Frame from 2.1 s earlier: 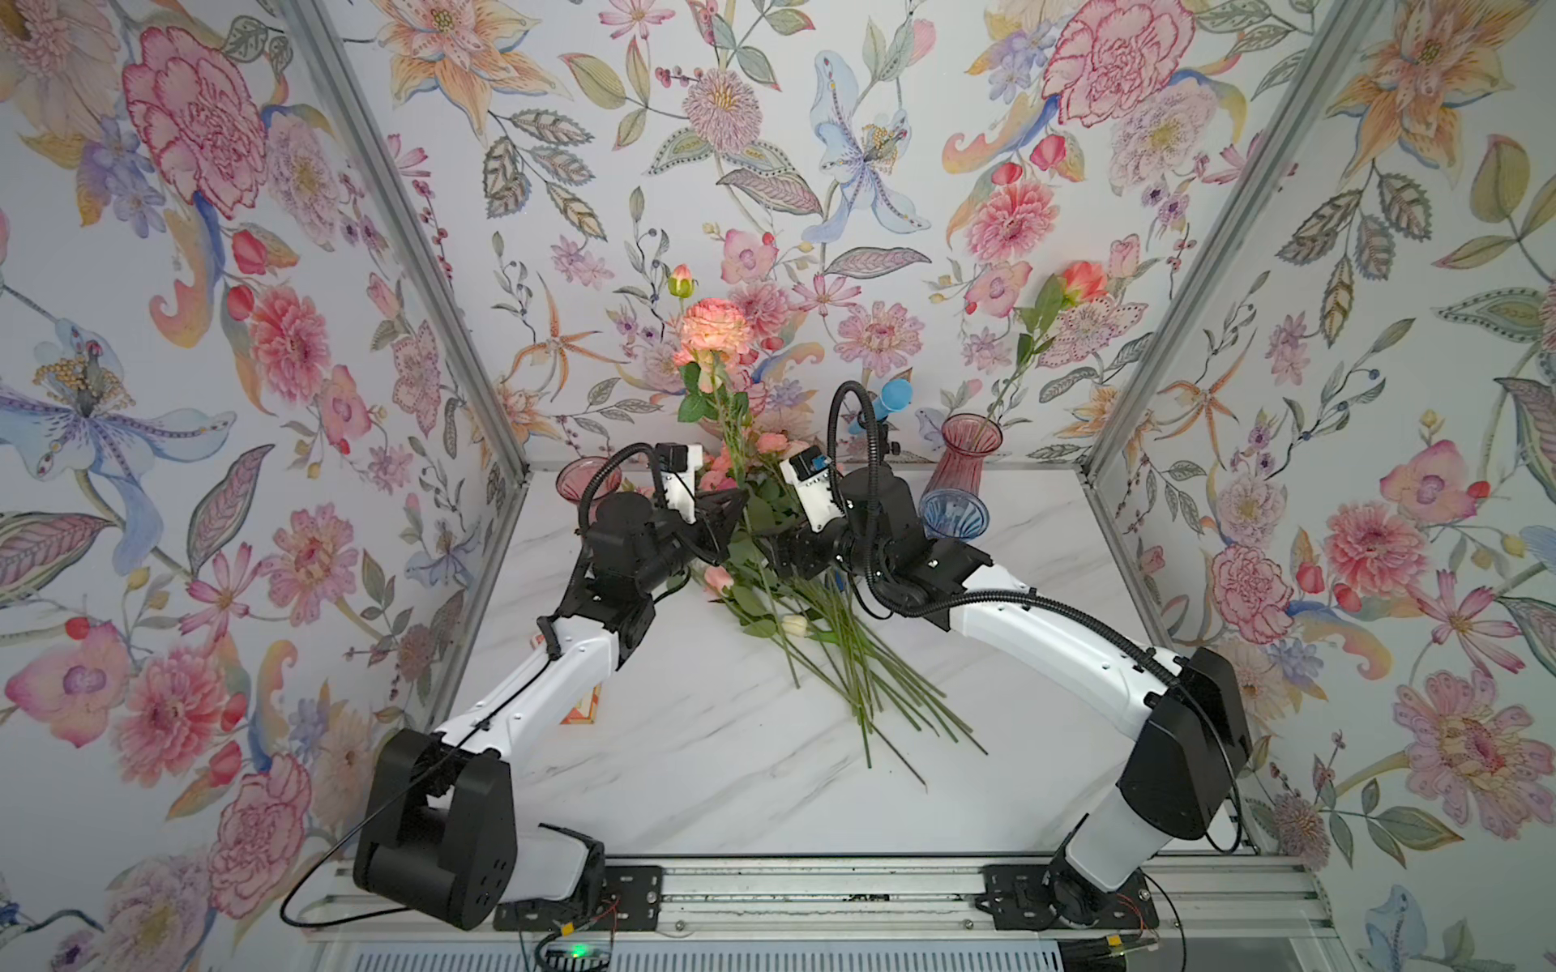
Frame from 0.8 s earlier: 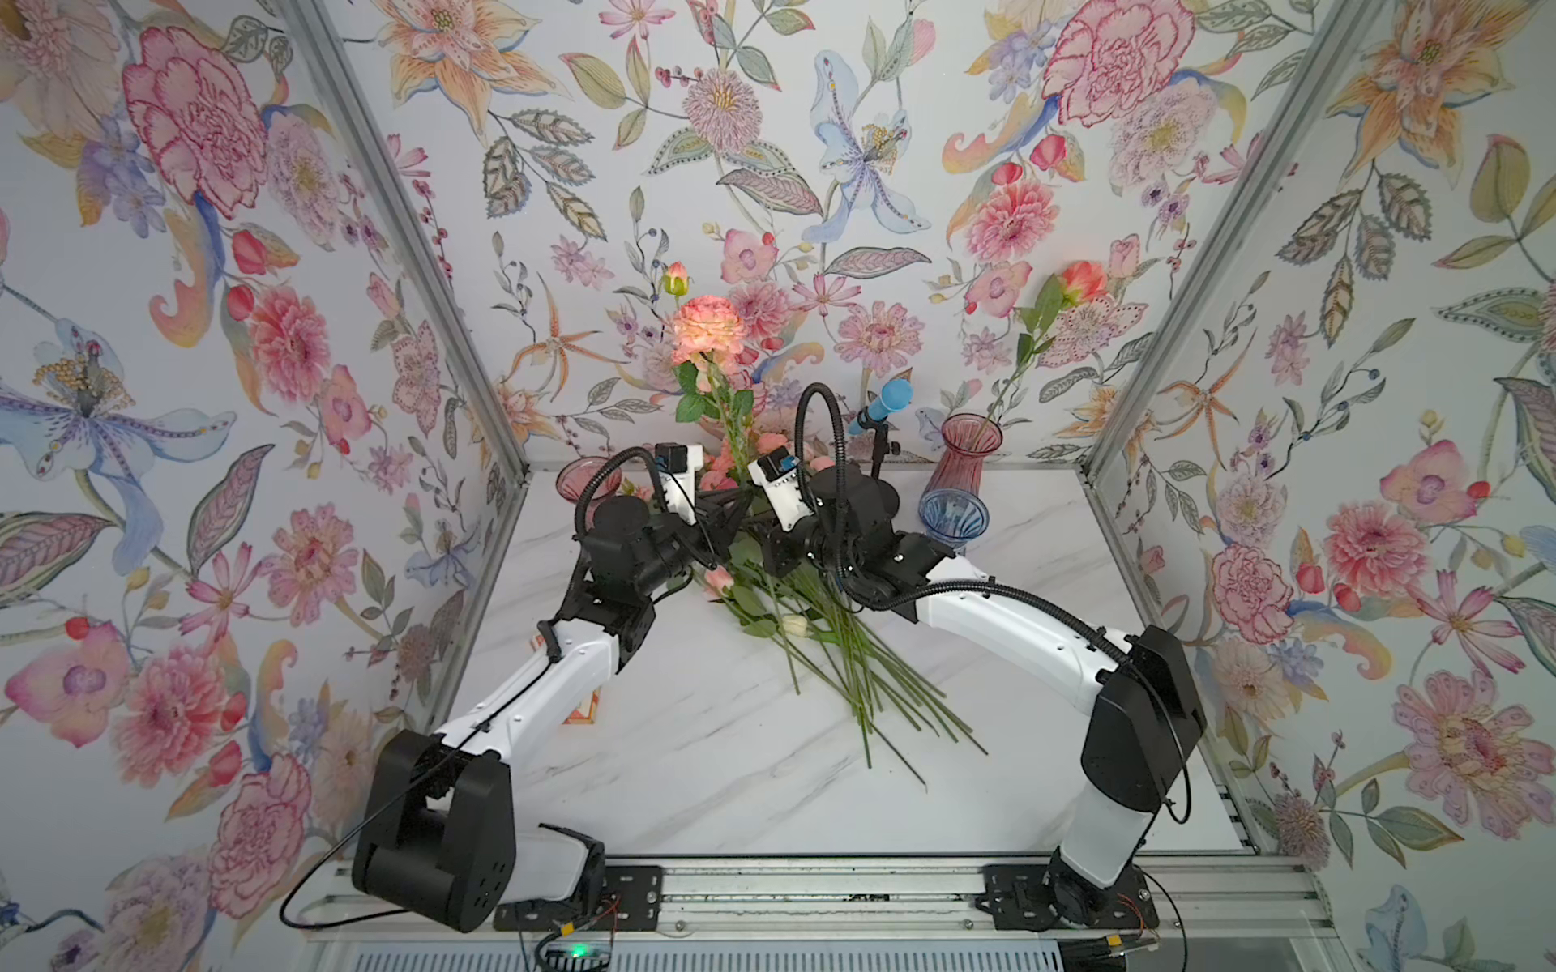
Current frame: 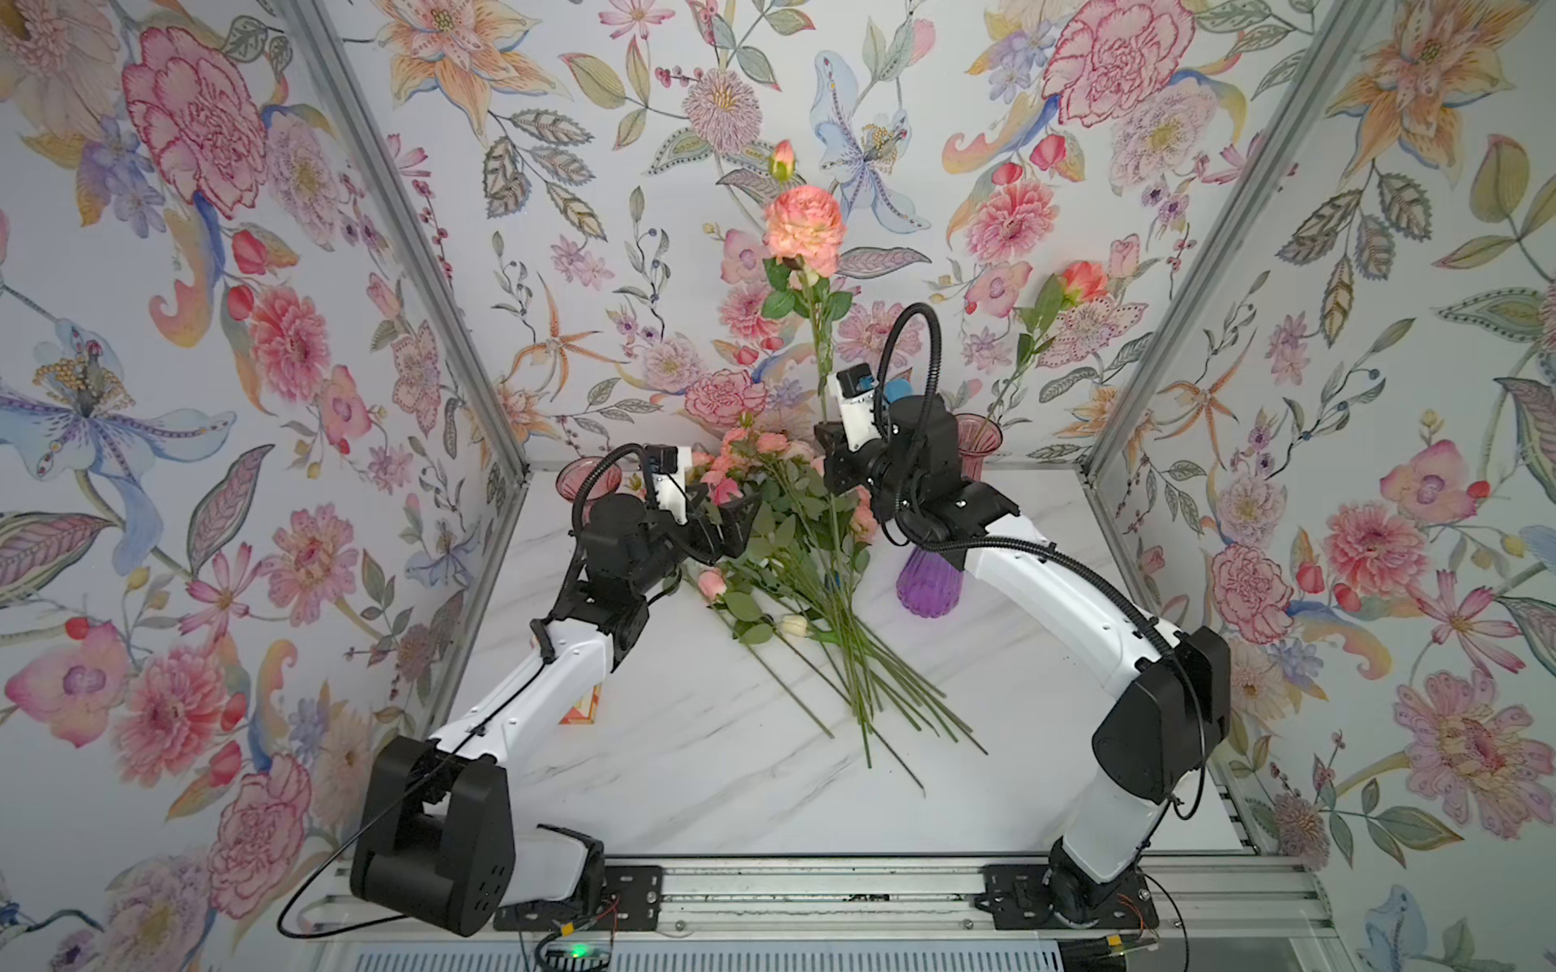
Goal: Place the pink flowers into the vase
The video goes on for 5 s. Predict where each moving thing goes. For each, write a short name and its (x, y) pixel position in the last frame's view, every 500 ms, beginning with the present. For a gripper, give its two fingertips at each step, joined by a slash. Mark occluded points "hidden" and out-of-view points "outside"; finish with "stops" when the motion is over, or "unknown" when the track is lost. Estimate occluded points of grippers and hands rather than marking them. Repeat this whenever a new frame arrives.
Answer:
peach-pink peony stem with bud: (817, 335) (943, 204) (1013, 192) (1045, 211) (1031, 280) (1021, 313) (1016, 324) (1020, 315) (1033, 311) stops
robot's left gripper: (711, 488)/(759, 498) (709, 439)/(764, 455) (722, 457)/(774, 478) (729, 462)/(781, 488) (732, 463)/(783, 490) (742, 465)/(794, 497) (745, 469)/(796, 500) (746, 469)/(797, 500) (746, 472)/(797, 503) (735, 491)/(787, 505) (703, 596)/(748, 585)
robot's right gripper: (814, 432)/(816, 431) (919, 294)/(922, 293) (1028, 240)/(1031, 239) (996, 291)/(999, 290) (986, 363)/(989, 363) (979, 382)/(981, 382) (971, 398)/(982, 398) (961, 406)/(989, 406) (964, 384)/(1023, 385) (958, 405)/(1021, 403) (847, 502)/(902, 475)

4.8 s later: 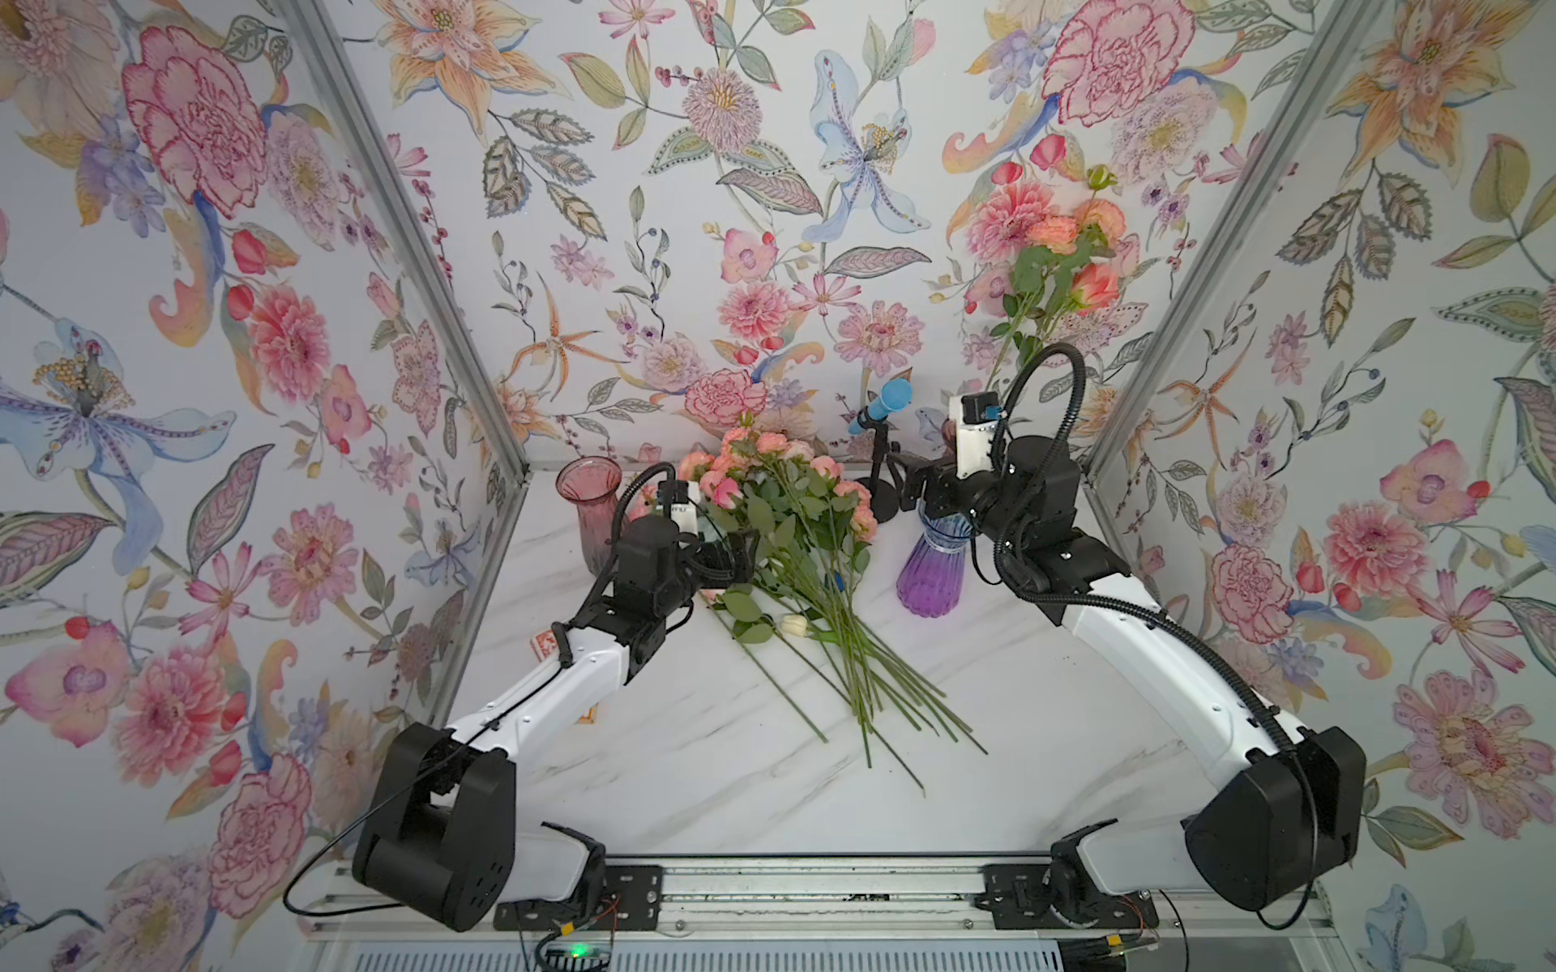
light pink spray rose stem: (712, 590) (712, 590) (712, 590) (712, 590) (708, 588) (711, 563) (718, 490) (734, 426) (759, 399) stops
robot's left gripper: (708, 537)/(758, 533) (711, 620)/(749, 601) (717, 637)/(743, 619) (724, 632)/(741, 619) (731, 626)/(732, 626) (731, 615)/(731, 614) (730, 570)/(731, 570) (733, 503)/(734, 503) (746, 515)/(747, 515) (754, 520)/(755, 521) (759, 522)/(760, 523)
robot's right gripper: (890, 455)/(951, 441) (802, 595)/(848, 552) (809, 619)/(854, 572) (804, 628)/(848, 581) (803, 628)/(849, 581) (796, 634)/(841, 588) (808, 584)/(858, 549) (788, 508)/(841, 481) (762, 476)/(814, 453) (733, 483)/(774, 465) (735, 468)/(744, 464)

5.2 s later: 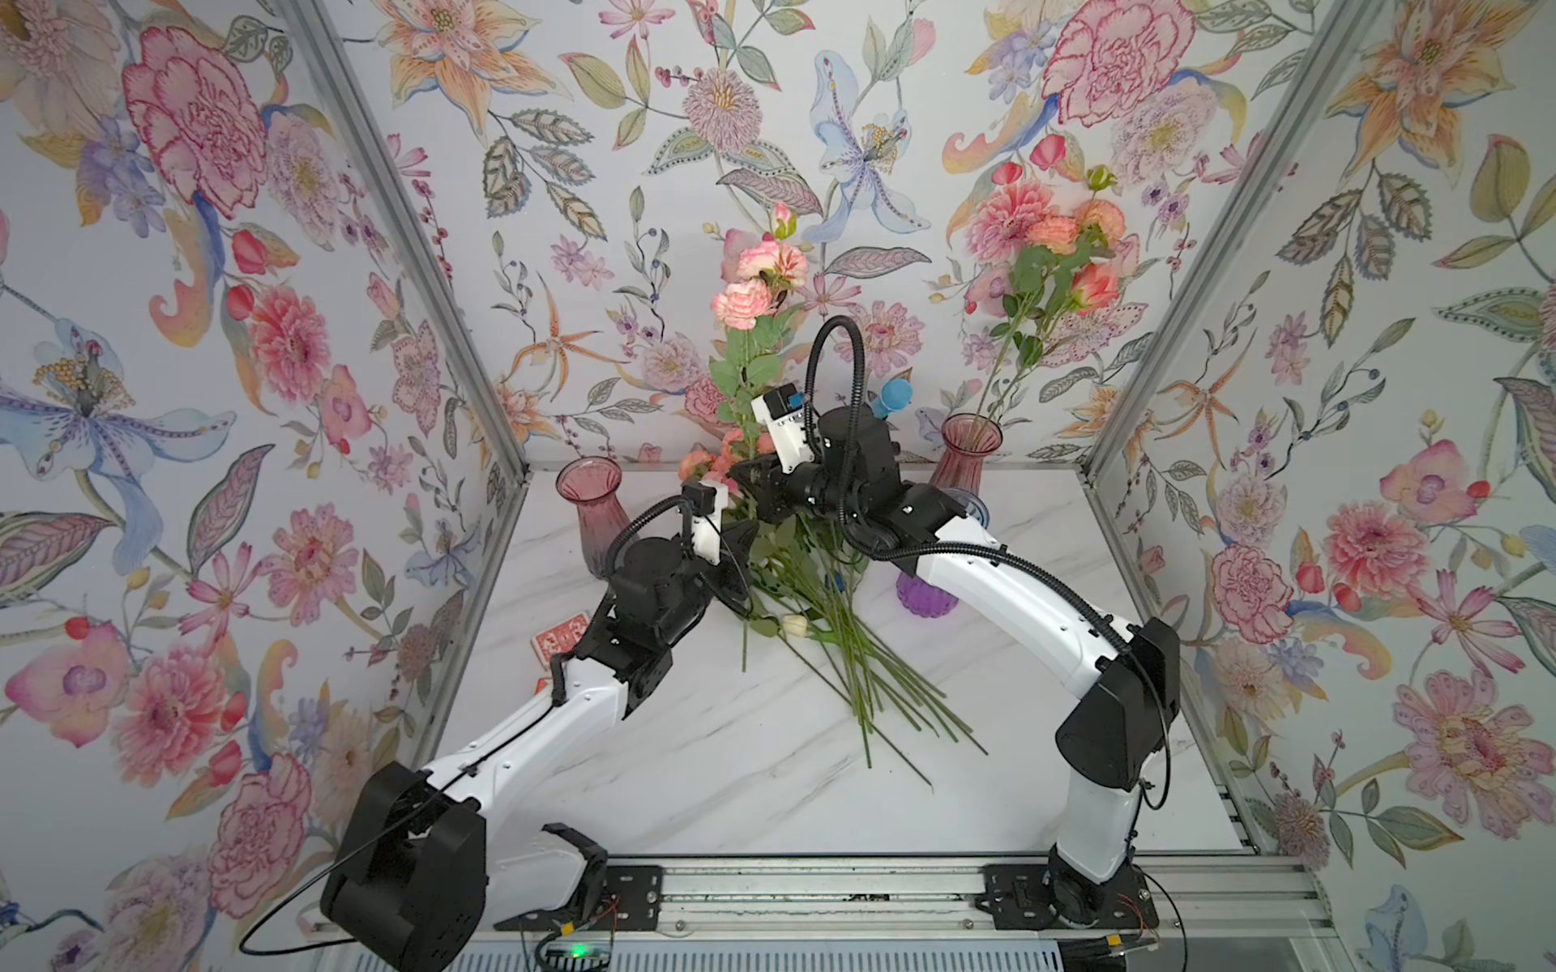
light pink spray rose stem: (754, 396) (768, 379) (938, 214) (969, 232) (1000, 249) (1031, 267) (1025, 303) (1030, 315) (1047, 321) (1059, 325) (1070, 329)
robot's left gripper: (758, 524)/(759, 524) (740, 518)/(774, 530) (727, 509)/(784, 532) (720, 469)/(782, 499) (744, 484)/(803, 524) (745, 485)/(803, 524) (753, 489)/(811, 530) stops
robot's right gripper: (733, 470)/(737, 468) (756, 454)/(759, 453) (871, 329)/(874, 327) (1030, 217)/(1035, 216) (993, 264)/(997, 264) (984, 326)/(988, 326) (977, 375)/(981, 374) (976, 377)/(980, 377) (964, 385)/(992, 384) (950, 385)/(1007, 382) (953, 391)/(1013, 389)

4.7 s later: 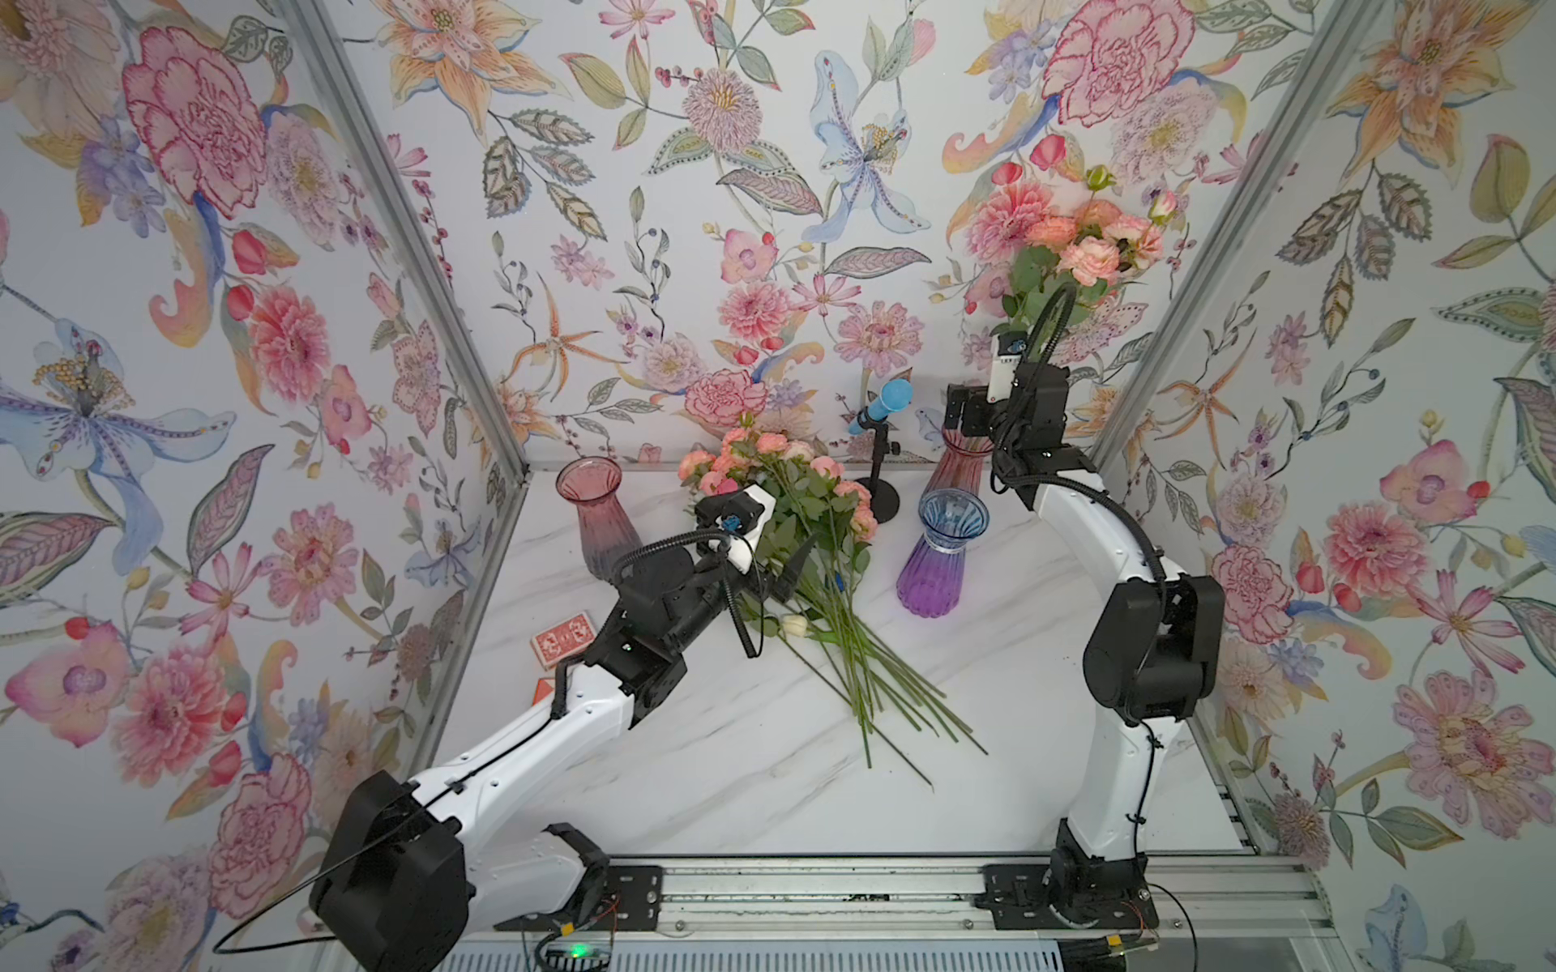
robot's left gripper: (760, 492)/(817, 535) (761, 492)/(818, 536) (762, 494)/(819, 538) (763, 496)/(820, 540) (736, 505)/(799, 531) (747, 535)/(799, 539) (786, 548)/(827, 541) (797, 546)/(833, 533) (805, 535)/(830, 524) stops
robot's right gripper: (949, 387)/(1009, 384) (959, 398)/(1019, 399) (960, 417)/(1019, 421) (970, 418)/(1031, 423) (904, 440)/(968, 431) (850, 515)/(910, 490) (859, 551)/(917, 526) (876, 546)/(936, 523) (885, 543)/(944, 523) stops

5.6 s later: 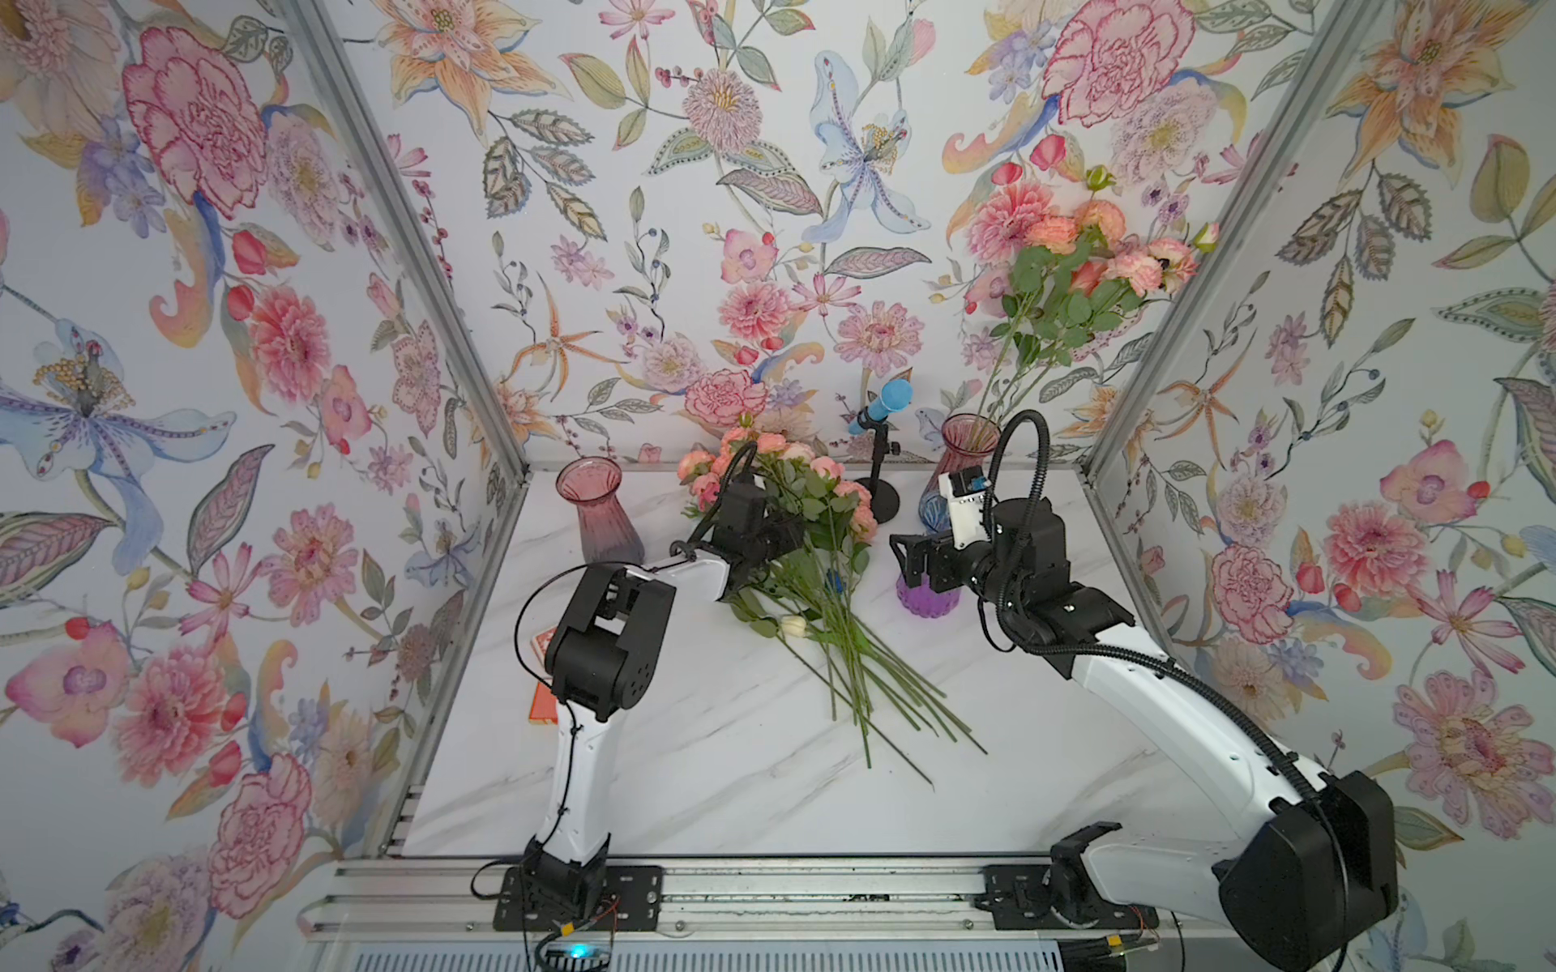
salmon-pink multi-bloom long stem: (797, 539) (797, 539) (797, 539) (797, 533) (795, 511) (791, 494) (781, 504) (773, 527) stops
robot's left gripper: (788, 532)/(804, 524) (795, 522)/(810, 514) (799, 527)/(810, 521) (808, 521)/(810, 520) (809, 518)/(810, 518) (809, 484)/(810, 483) (786, 512)/(787, 512) (777, 521)/(779, 521) stops
robot's right gripper: (892, 539)/(950, 523) (894, 538)/(952, 523) (898, 536)/(955, 522) (898, 535)/(955, 522) (896, 536)/(952, 523) (874, 545)/(929, 527) (840, 568)/(891, 547) (786, 593)/(830, 573) (775, 581)/(801, 572) (771, 575)/(786, 571) (779, 571)/(781, 570)

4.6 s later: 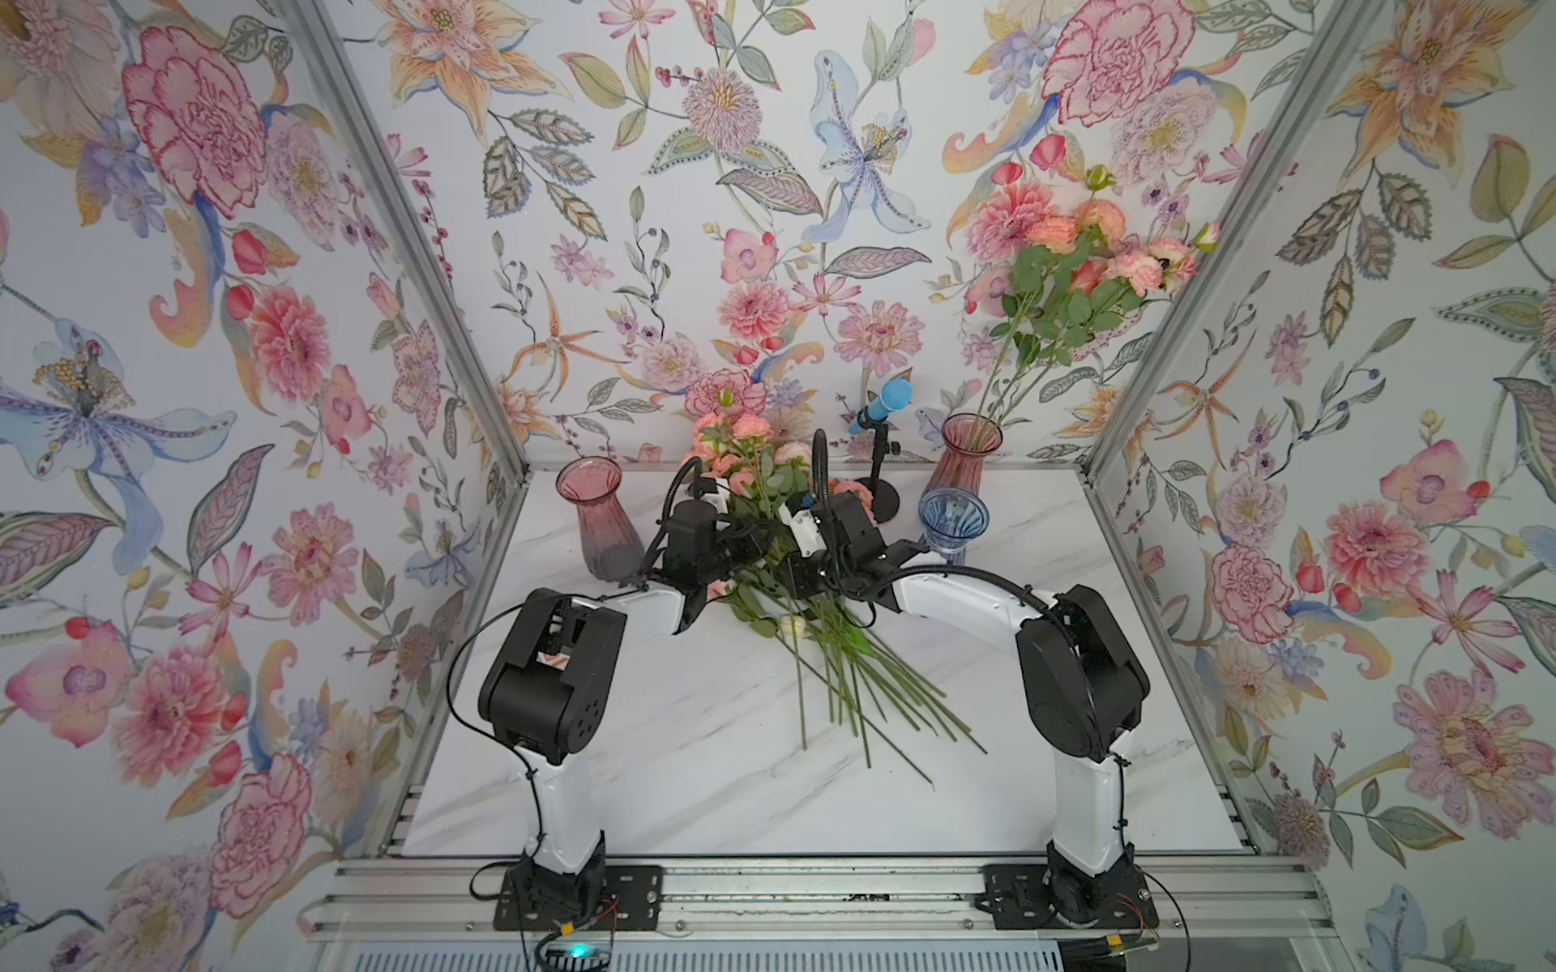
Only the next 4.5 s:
salmon-pink multi-bloom long stem: (771, 525) (774, 525) (785, 512) (784, 479) (780, 472) (780, 475) (781, 480) stops
robot's left gripper: (776, 525)/(777, 525) (771, 528)/(781, 521) (744, 523)/(776, 502) (736, 518)/(775, 502) (747, 523)/(783, 508) (771, 527)/(797, 515) (782, 519)/(802, 511) (797, 509)/(811, 505) stops
robot's right gripper: (773, 573)/(782, 571) (780, 570)/(782, 569) (807, 557)/(809, 557) (807, 504)/(808, 504) (804, 513)/(806, 513) (804, 512)/(806, 512) (803, 516)/(805, 516) stops

